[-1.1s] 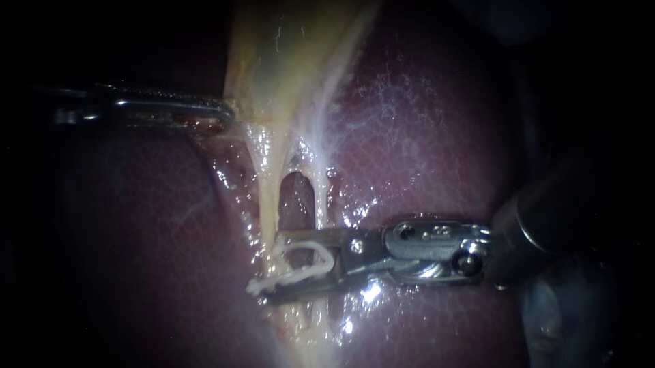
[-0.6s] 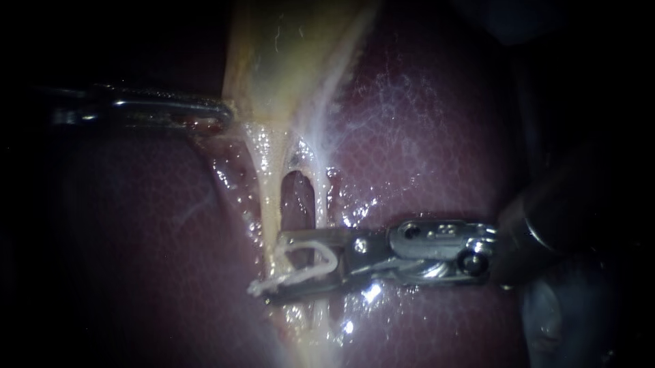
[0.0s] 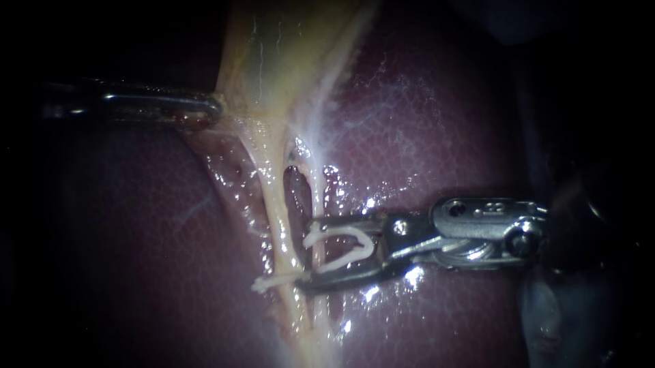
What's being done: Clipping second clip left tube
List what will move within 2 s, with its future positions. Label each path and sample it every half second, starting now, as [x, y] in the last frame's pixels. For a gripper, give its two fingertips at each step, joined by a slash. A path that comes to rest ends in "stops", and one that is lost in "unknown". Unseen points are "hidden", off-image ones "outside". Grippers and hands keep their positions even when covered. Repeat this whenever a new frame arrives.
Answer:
white surgical clip: [341, 248] [334, 247] [310, 255] [285, 262] [278, 265]
right gripper: [311, 224]/[300, 283] [307, 226]/[294, 278] [286, 237]/[274, 285] [257, 245]/[251, 294] [244, 251]/[242, 296]

